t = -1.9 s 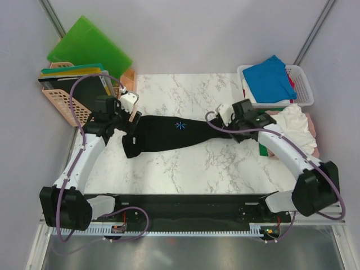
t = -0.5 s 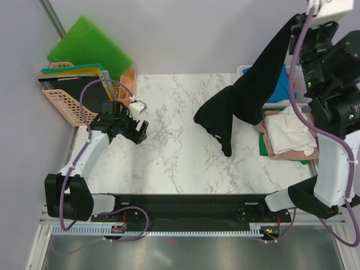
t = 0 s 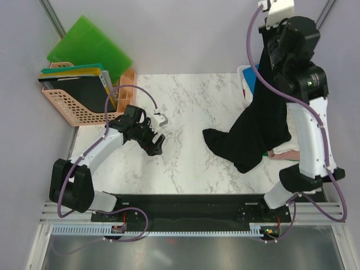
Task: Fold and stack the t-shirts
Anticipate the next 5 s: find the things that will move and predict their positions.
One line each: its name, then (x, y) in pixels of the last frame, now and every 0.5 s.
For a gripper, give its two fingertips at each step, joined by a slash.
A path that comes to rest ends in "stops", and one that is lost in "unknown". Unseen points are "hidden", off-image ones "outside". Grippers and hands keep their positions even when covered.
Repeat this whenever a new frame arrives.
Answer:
black t-shirt: (258, 125) (249, 119) (271, 115) (276, 150) (258, 142) (260, 141) (260, 150) (260, 156) stops
robot's left gripper: (152, 141)/(162, 153) (152, 142)/(161, 154) (152, 143)/(161, 155) (156, 143)/(164, 155) (156, 144)/(164, 155) (156, 145)/(164, 156) (158, 147)/(166, 158) stops
robot's right gripper: (276, 28)/(276, 28) (249, 41)/(249, 41) (352, 33)/(352, 33) (320, 37)/(320, 37) (258, 39)/(258, 39) (260, 47)/(260, 47) (255, 95)/(255, 95) (248, 107)/(248, 107) (241, 116)/(253, 110) (256, 141)/(272, 130) (266, 141)/(282, 134)

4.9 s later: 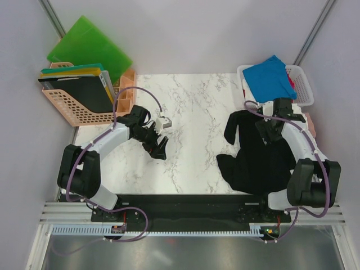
black t-shirt: (260, 154) (260, 154) (260, 153) (258, 153) (257, 154) (257, 154) (257, 154) (258, 154) (266, 148) (258, 129) (205, 105)
robot's left gripper: (158, 148)/(166, 159) (158, 148)/(166, 159) (158, 148)/(166, 159) (158, 148)/(165, 159) (154, 143)/(163, 155) (137, 127)/(149, 141) stops
robot's right gripper: (266, 142)/(282, 135) (266, 137)/(274, 134) (274, 123)/(274, 123) (272, 123)/(290, 116) (269, 168)/(285, 161) (285, 175)/(301, 173) (279, 175)/(291, 171) (279, 172)/(279, 172) (296, 148)/(296, 148) (270, 107)/(270, 107) (214, 60)/(214, 60)

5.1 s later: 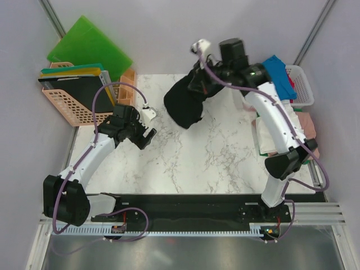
black t-shirt: (189, 98) (176, 119) (190, 123) (213, 97) (204, 99) (184, 137) (181, 140) (181, 140) (181, 140) (181, 139) (186, 129)
robot's left gripper: (138, 130)/(150, 143) (137, 133)/(149, 146) (139, 134)/(150, 147) (140, 134)/(152, 147) (159, 126)/(166, 138) (155, 134)/(163, 144) stops
robot's right gripper: (189, 86)/(189, 86) (183, 100)/(183, 100) (192, 106)/(192, 106) (232, 67)/(232, 67) (224, 70)/(224, 70) (195, 102)/(206, 87) (214, 136)/(223, 126) (200, 141)/(203, 137) (195, 160)/(198, 155) (191, 162)/(193, 159) (188, 140)/(188, 140)

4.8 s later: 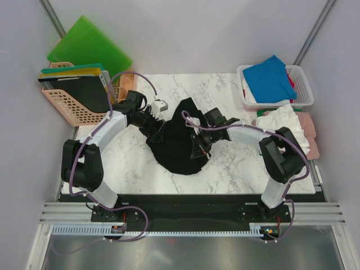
black t-shirt: (181, 139) (197, 109) (230, 115) (209, 129) (196, 128) (192, 128) stops
robot's left gripper: (154, 131)/(163, 141) (154, 133)/(163, 143) (154, 134)/(163, 144) (154, 135)/(163, 145) (157, 137)/(165, 147) stops
robot's right gripper: (191, 158)/(191, 158) (198, 71)/(198, 71) (237, 36)/(237, 36) (204, 33)/(206, 31) (220, 61)/(239, 48) (218, 150)/(229, 140) (211, 155)/(220, 145) (208, 150)/(215, 144) (210, 145)/(213, 143) (205, 151)/(211, 145) (210, 144)/(210, 144)

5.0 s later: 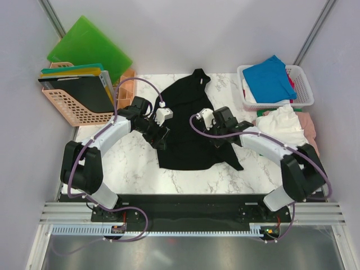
black t-shirt: (192, 128) (192, 128) (192, 128) (192, 128) (191, 128) (202, 127) (253, 141) (257, 158) stops
robot's right gripper: (211, 141)/(211, 141) (207, 129)/(217, 120) (206, 149)/(214, 141) (206, 149)/(208, 148) (211, 137)/(211, 137) (243, 117)/(243, 117) (286, 71)/(286, 71) (254, 88)/(256, 87) (238, 145)/(251, 138) (239, 141)/(249, 136) (246, 134)/(255, 131)

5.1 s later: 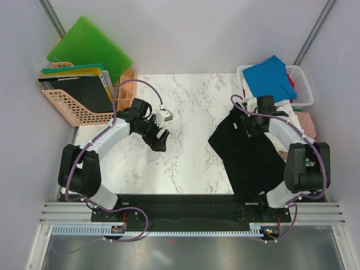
black t-shirt: (258, 159) (258, 159) (257, 159) (246, 158) (221, 153) (209, 151) (197, 148) (188, 146) stops
robot's left gripper: (157, 140)/(166, 151) (158, 142)/(166, 152) (159, 142)/(167, 152) (157, 141)/(166, 151) (131, 118)/(144, 129) (133, 131)/(145, 142) (131, 118)/(146, 128) (130, 117)/(145, 127) (130, 120)/(145, 130) stops
robot's right gripper: (246, 135)/(255, 132) (243, 137)/(249, 134) (243, 135)/(243, 135) (209, 124)/(209, 124) (152, 119)/(152, 119) (164, 141)/(170, 131) (200, 182)/(201, 173) (201, 202)/(200, 187) (192, 196)/(191, 182) (191, 190)/(190, 184) (189, 191)/(188, 176)

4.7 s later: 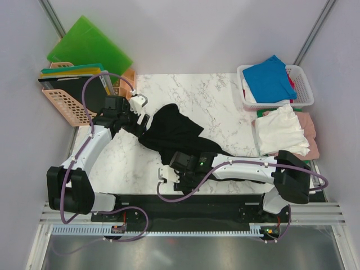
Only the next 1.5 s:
robot's right gripper: (189, 189)/(189, 176) (188, 194)/(187, 178) (186, 199)/(185, 183) (182, 193)/(182, 193)

